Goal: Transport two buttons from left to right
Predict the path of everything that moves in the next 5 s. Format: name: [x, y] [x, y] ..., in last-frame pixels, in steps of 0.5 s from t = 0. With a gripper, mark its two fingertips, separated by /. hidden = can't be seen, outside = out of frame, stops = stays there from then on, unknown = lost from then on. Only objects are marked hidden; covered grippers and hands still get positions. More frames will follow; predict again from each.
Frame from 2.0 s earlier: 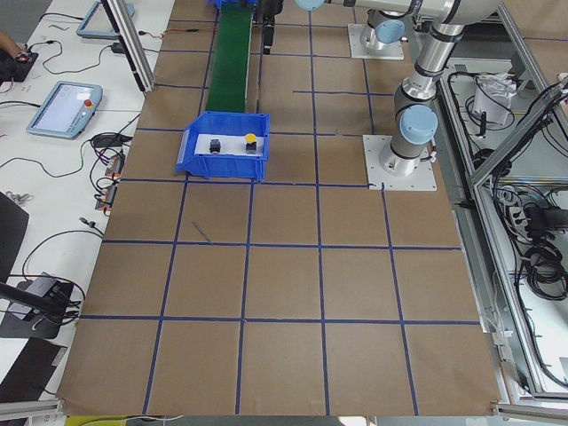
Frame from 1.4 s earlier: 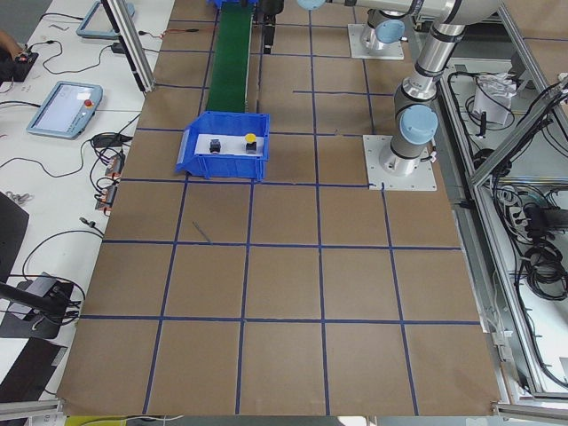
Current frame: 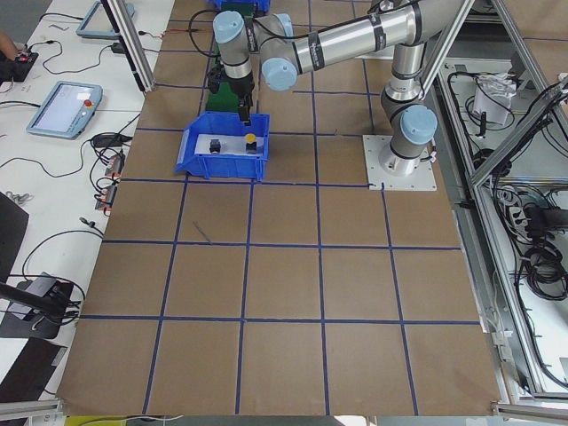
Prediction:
yellow push button: [251, 143] [251, 143] [251, 143] [251, 142] [248, 134] [237, 111] [226, 89] stops
robot's left gripper: [249, 125]/[250, 107] [241, 145]/[243, 127] [247, 152]/[248, 134] [249, 150]/[249, 136] [246, 143]/[246, 135] [229, 120]/[230, 111] [224, 93]/[225, 85] [222, 90]/[224, 84] [224, 93]/[226, 86] [221, 91]/[225, 78] [216, 87]/[220, 71]

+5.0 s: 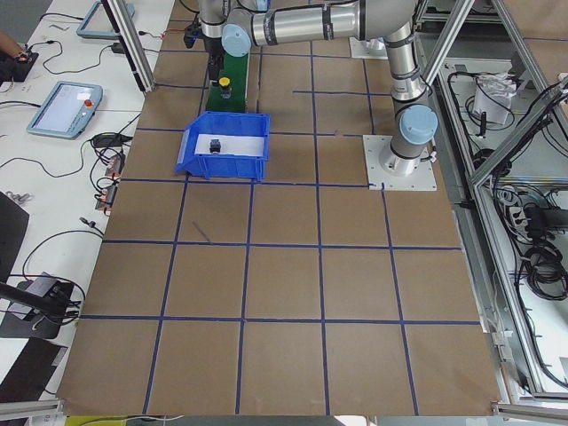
red push button with black body: [215, 146] [215, 146] [215, 146] [215, 146] [215, 146] [216, 136] [218, 115] [220, 97] [221, 95] stops
robot's left gripper: [216, 86]/[221, 70] [205, 106]/[216, 90] [204, 136]/[221, 122] [206, 149]/[228, 138] [204, 158]/[225, 149] [209, 157]/[220, 152] [209, 133]/[217, 131] [217, 98]/[226, 95] [222, 99]/[227, 94] [226, 96]/[227, 90] [228, 99]/[228, 94]

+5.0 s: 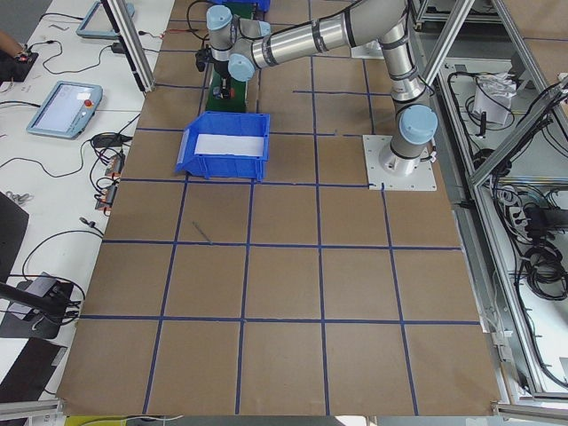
yellow push button: hidden hidden hidden [228, 61] [228, 60] [229, 58] [229, 56] [229, 54] [229, 53] stops
robot's left gripper: [227, 99]/[228, 93] [229, 104]/[230, 99] [224, 104]/[225, 92] [239, 76]/[240, 59] [264, 56]/[265, 38] [270, 56]/[270, 38] stops
robot's right gripper: outside outside outside outside [250, 3]/outside [241, 23]/[243, 14] [237, 32]/[240, 24] stops

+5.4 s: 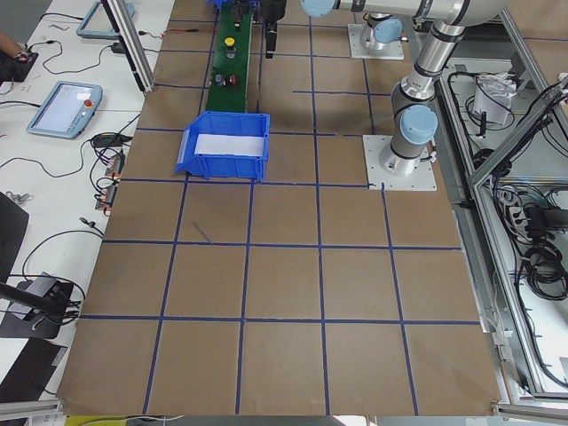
yellow push button: [230, 48] [230, 46] [231, 45] [231, 43] [231, 42] [231, 40] [232, 39] [232, 37] stops
red push button with black body: [225, 80] [225, 78] [226, 77] [226, 75] [226, 73] [227, 71] [227, 70] [227, 68] [227, 66] stops

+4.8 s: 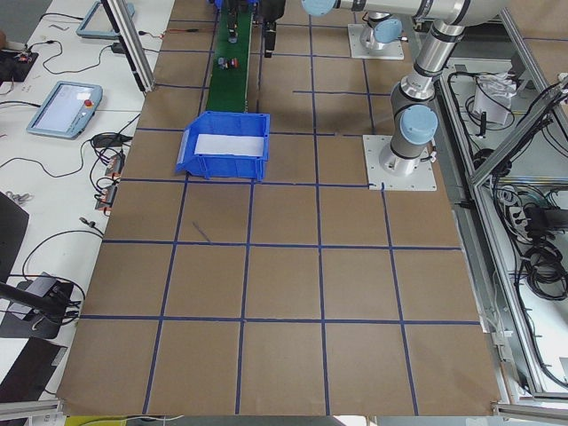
red push button with black body: [228, 63] [228, 61] [228, 59] [228, 57] [229, 55] [229, 53] [229, 52] [229, 50] [229, 48] stops
robot's right gripper: [232, 38]/[235, 28] [230, 40]/[232, 32] [230, 33]/[231, 29] [226, 14]/[227, 10] outside outside outside outside outside outside outside

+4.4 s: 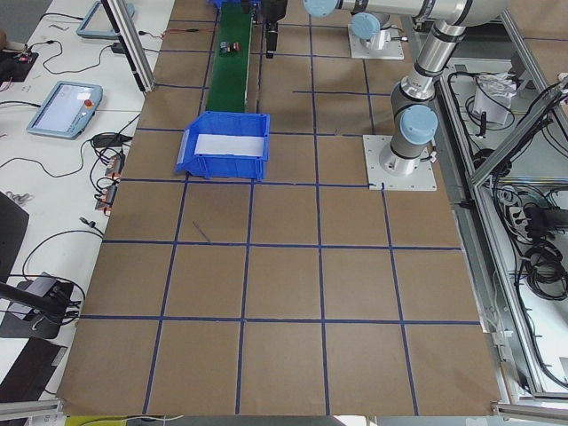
red push button with black body: [230, 47] [230, 45] [230, 44] [229, 41] [228, 38] [227, 35] hidden hidden hidden hidden hidden
robot's right gripper: outside outside [228, 6]/outside [230, 37]/[225, 27] [229, 45]/[225, 35] [222, 36]/[221, 31] [218, 3]/outside outside outside outside outside

